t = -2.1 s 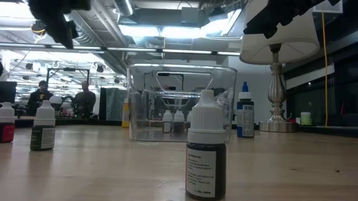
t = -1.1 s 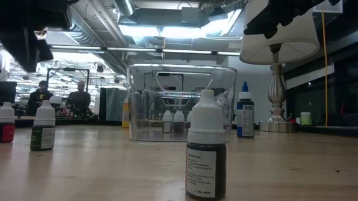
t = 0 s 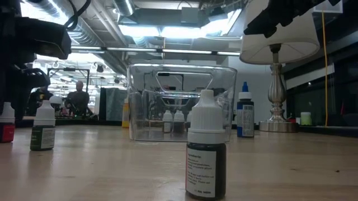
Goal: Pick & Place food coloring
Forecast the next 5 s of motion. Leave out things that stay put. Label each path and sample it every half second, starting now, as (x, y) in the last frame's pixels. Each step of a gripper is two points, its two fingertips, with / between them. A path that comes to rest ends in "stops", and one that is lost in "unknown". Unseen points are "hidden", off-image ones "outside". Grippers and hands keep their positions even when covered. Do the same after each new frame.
red-label food coloring bottle: (6, 123) (30, 95) (68, 78) (115, 68) (163, 59) (173, 94) (181, 109) (185, 118) (185, 122) stops
robot's left gripper: (18, 123)/outside (11, 120)/(5, 119) (77, 24)/(77, 20) (139, 14)/(140, 10) (164, 63)/(164, 61) (176, 101)/(176, 100) (188, 104)/(188, 103) (185, 121)/(185, 121) (185, 121)/(186, 121) (185, 117)/(185, 116) (181, 75)/(181, 75)

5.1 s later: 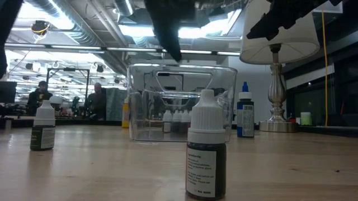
robot's left gripper: (179, 61)/(179, 59) (137, 38)/(135, 33) (129, 28)/(126, 23) (130, 29)/(127, 24) (129, 29)/(127, 24) (130, 29)/(128, 24) (130, 29)/(128, 25) (130, 29)/(128, 26) (120, 29)/(116, 23) (92, 35)/(91, 25) (78, 37)/(73, 24)

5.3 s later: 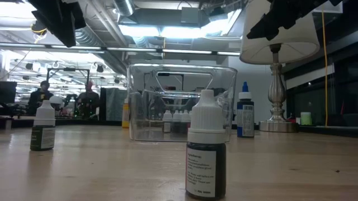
green-label food coloring bottle: (44, 127) (44, 127) (44, 127) (44, 127) (43, 127) (40, 127) (47, 106) (111, 19) (140, 17) (170, 14) (179, 36)
robot's left gripper: (72, 47)/(57, 25) (67, 90)/(51, 76) (61, 118)/(52, 112) (48, 120)/(41, 116) (52, 119)/(45, 116) (52, 118)/(49, 116) (41, 113)/(37, 111) outside outside (169, 7)/(170, 3) (181, 40)/(181, 38)

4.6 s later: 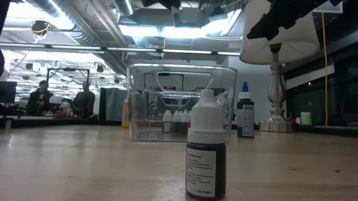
green-label food coloring bottle: (176, 14) (176, 47) (161, 100) (163, 108) (166, 117) (168, 122) (168, 122) (168, 122) (168, 122) (168, 122) hidden
robot's left gripper: (176, 12)/(177, 9) (178, 56)/(177, 54) (166, 92)/(165, 92) (171, 107)/(170, 106) (170, 113)/(170, 113) (171, 113)/(170, 112) (183, 68)/(181, 64) outside outside (196, 30)/outside (212, 126)/(158, 124)

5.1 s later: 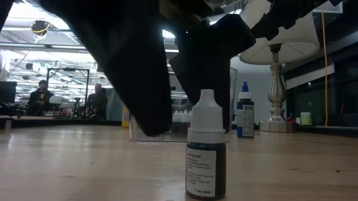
pink-label food coloring bottle: (206, 146) (195, 124) (184, 103) hidden (167, 15) (163, 56) (159, 101) (158, 116) (159, 119) stops
robot's left gripper: (212, 133)/(155, 132) (218, 130)/(186, 130) (200, 117)/(191, 115) outside (167, 3)/outside (165, 63)/(165, 61) (162, 99)/(161, 99) (160, 112)/(159, 112) (161, 113)/(160, 114) (165, 94)/(165, 94) (127, 17)/(126, 11)

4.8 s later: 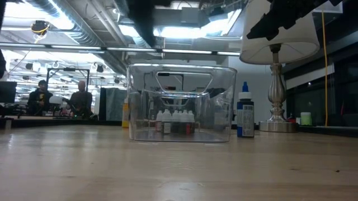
dark food coloring bottle: hidden hidden hidden hidden hidden hidden hidden hidden hidden (171, 94) (157, 42)
robot's left gripper: (154, 48)/(153, 44) outside outside (145, 38)/(144, 35) (164, 61)/(163, 60) (172, 101)/(172, 99) (170, 118)/(171, 118) (169, 118)/(170, 118) (170, 118)/(171, 118) (171, 109)/(171, 109) (156, 33)/(156, 32)

